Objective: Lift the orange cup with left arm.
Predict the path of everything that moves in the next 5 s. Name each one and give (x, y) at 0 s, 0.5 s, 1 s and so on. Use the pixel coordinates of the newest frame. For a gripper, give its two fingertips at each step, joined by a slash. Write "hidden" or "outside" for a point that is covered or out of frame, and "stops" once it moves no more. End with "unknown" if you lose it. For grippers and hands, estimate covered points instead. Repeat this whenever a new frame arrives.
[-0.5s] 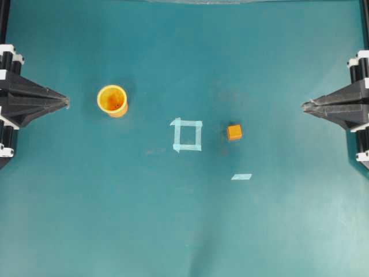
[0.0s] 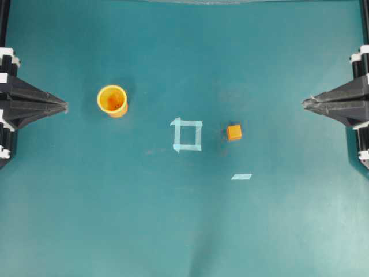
orange cup: (112, 101) (112, 101) (112, 101) (112, 101) (112, 101) (112, 101) (112, 101) (112, 96) (109, 84) (105, 74) (100, 65)
robot's left gripper: (66, 103)/(65, 109) (68, 94)/(64, 129) (67, 57)/(72, 102) (77, 60)/(88, 95) (94, 88)/(102, 121) (98, 91)/(107, 123) (111, 90)/(120, 121) (116, 84)/(125, 112) (115, 78)/(124, 104) (109, 62)/(118, 91) (106, 55)/(115, 86)

